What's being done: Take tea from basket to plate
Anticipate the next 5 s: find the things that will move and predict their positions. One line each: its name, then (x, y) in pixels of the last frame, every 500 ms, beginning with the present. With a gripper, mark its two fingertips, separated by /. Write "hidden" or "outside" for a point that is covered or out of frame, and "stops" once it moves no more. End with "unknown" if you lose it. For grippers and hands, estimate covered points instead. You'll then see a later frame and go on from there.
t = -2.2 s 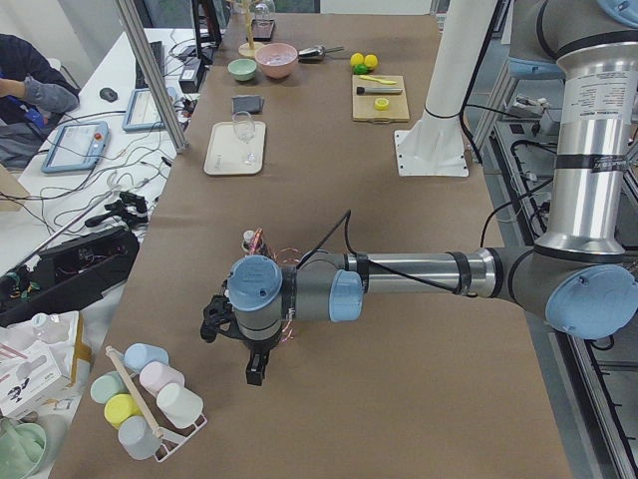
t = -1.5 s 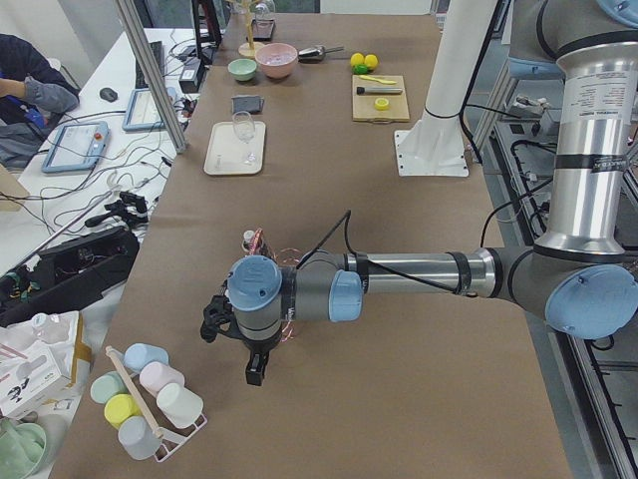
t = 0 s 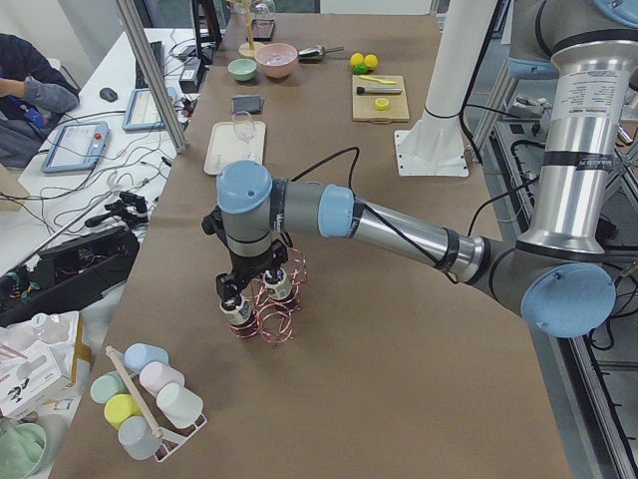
robot's left gripper: (238, 300)/(272, 278) (223, 269)/(262, 259) (226, 248)/(265, 240) (230, 234)/(268, 228) (238, 226)/(274, 223) (246, 233)/(281, 231) (255, 240)/(289, 238) (253, 249)/(288, 249) (253, 255)/(289, 252) (253, 254)/(284, 252) (256, 256)/(265, 255)

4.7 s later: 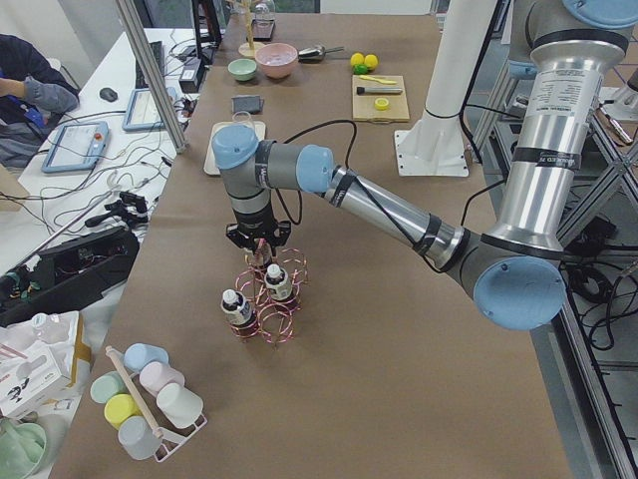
copper wire basket: (270, 294) (268, 294) (266, 291) (263, 268) (260, 246) (264, 221) (277, 191) (291, 161) (301, 146) (310, 132) (310, 130)
tea bottle with white cap: (260, 255) (257, 254) (253, 251) (247, 233) (242, 214) (244, 191) (257, 164) (270, 136) (282, 122) (294, 108) (296, 105)
tea bottle with white cap: (239, 313) (238, 314) (236, 312) (236, 289) (236, 265) (242, 239) (258, 209) (275, 178) (285, 162) (294, 146) (296, 141)
tea bottle with white cap: (281, 287) (279, 285) (277, 281) (273, 259) (270, 237) (273, 211) (285, 181) (298, 151) (309, 137) (319, 124) (320, 122)
robot's left gripper: (256, 255)/(275, 254) (252, 255)/(262, 255) (244, 247)/(253, 247) (240, 224)/(250, 223) (238, 198)/(247, 197) (244, 175)/(252, 175) (250, 147)/(258, 148) (268, 119)/(275, 118) (280, 96)/(287, 96) (294, 88)/(301, 88) (306, 85)/(312, 84)

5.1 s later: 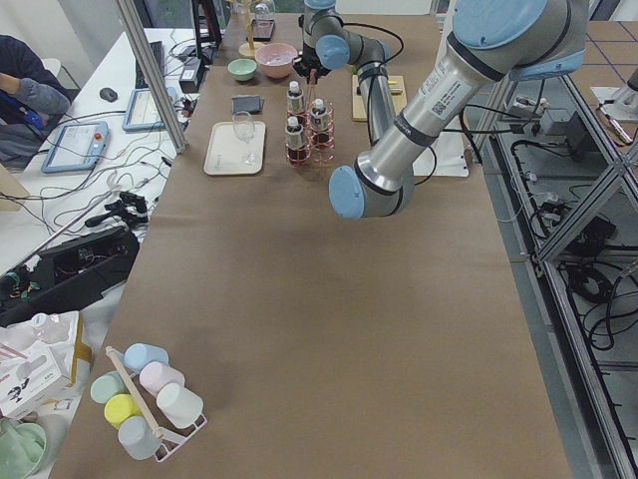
copper wire basket: (310, 129) (315, 130) (320, 131) (325, 132) stops
tea bottle with white cap: (296, 104) (302, 105) (309, 106) stops
tea bottle with white cap: (296, 140) (300, 140) (305, 141) (309, 142) stops
tea bottle with white cap: (320, 122) (325, 122) (329, 123) (334, 124) stops
robot's right gripper: outside outside (312, 8)/(297, 2) (294, 24)/(278, 19) (289, 48)/(272, 40) (289, 54)/(274, 48) (291, 62)/(277, 59) (294, 72)/(279, 68) (296, 73)/(281, 70) (301, 80)/(285, 75) (306, 87)/(291, 81)

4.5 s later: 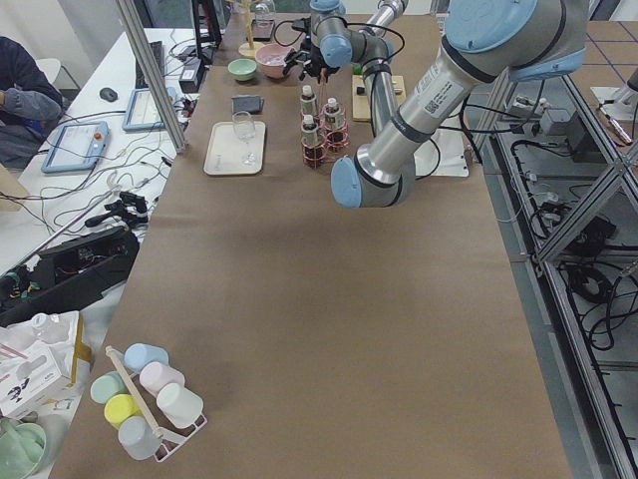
robot's right gripper: (300, 79)/(285, 75) (306, 86)/(290, 81) (310, 91)/(295, 85) (314, 93)/(298, 88) (314, 91)/(300, 86) (313, 91)/(300, 86) (314, 95)/(302, 90) (312, 93)/(305, 90) (313, 92)/(306, 89) (312, 92)/(306, 90) (315, 85)/(309, 83)

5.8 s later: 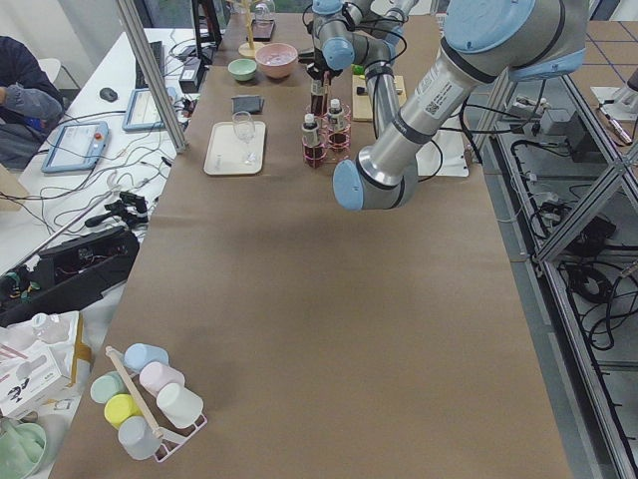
copper wire basket: (326, 129) (326, 129) (323, 127) (315, 128) (306, 129) (297, 132) (289, 145) (282, 158) (277, 181) (278, 216) (284, 247)
tea bottle with white cap: (318, 96) (312, 79) (297, 62) (280, 69) (261, 81) (245, 92) (240, 99) (235, 107) (233, 112) stops
tea bottle with white cap: (312, 139) (312, 139) (310, 141) (303, 143) (295, 144) (287, 147) (279, 162) (272, 178) (265, 202) (260, 238) (262, 271)
tea bottle with white cap: (336, 123) (336, 123) (332, 120) (323, 119) (314, 119) (305, 121) (299, 135) (292, 149) (289, 172) (291, 207) (297, 238)
robot's left gripper: (323, 87)/(329, 86) (323, 88)/(329, 87) (314, 90)/(320, 89) (303, 88)/(309, 87) (293, 86)/(299, 84) (280, 84)/(287, 82) (272, 94)/(279, 92) (274, 108)/(282, 106) (274, 135)/(282, 133) (272, 171)/(281, 169) (269, 200)/(278, 200)
robot's right gripper: (323, 67)/(317, 65) (316, 52)/(309, 49) (299, 37)/(293, 34) (273, 51)/(267, 48) (257, 61)/(251, 58) (242, 70)/(237, 67) (228, 78)/(224, 74) (228, 86)/(225, 82) (230, 92)/(226, 88) (232, 95)/(229, 91) (234, 96)/(230, 92)

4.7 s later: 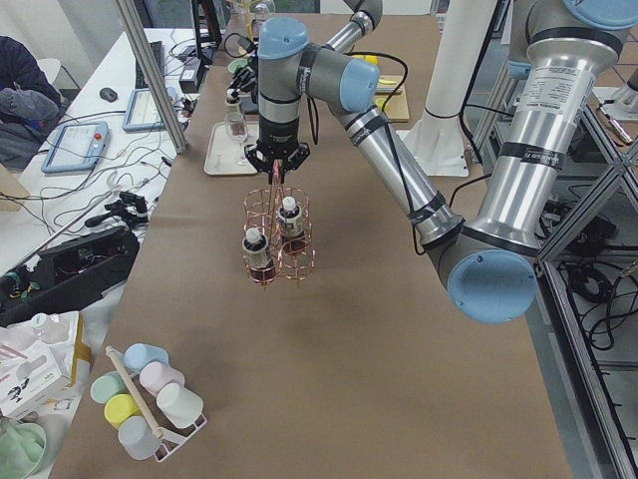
copper wire basket: (278, 233) (288, 260) (269, 281) (248, 301) (233, 317) (238, 318) (241, 317) (239, 311) (236, 306) stops
tea bottle with white cap: (258, 254) (266, 286) (242, 305) (217, 323) (198, 338) (206, 341) (211, 342) (210, 337) (210, 332) stops
tea bottle with white cap: (292, 224) (300, 251) (281, 272) (259, 293) (242, 309) (248, 309) (252, 308) (250, 303) (248, 297) hidden hidden
robot's left gripper: (271, 182)/(281, 181) (261, 216)/(271, 216) (243, 245)/(252, 245) (224, 272)/(233, 273) (208, 280)/(218, 281) (209, 283)/(219, 284) (210, 283)/(220, 284) (211, 273)/(221, 273) (203, 265)/(237, 260) (200, 270)/(240, 262) (209, 309)/(250, 290)
robot's right gripper: (233, 96)/(230, 92) (234, 97)/(230, 92) (238, 97)/(230, 88) (239, 86)/(230, 76) (252, 63)/(243, 53) (264, 55)/(257, 45) (285, 37)/(280, 28) (302, 17)/(299, 9) (313, 5)/outside (323, 2)/outside (330, 5)/outside

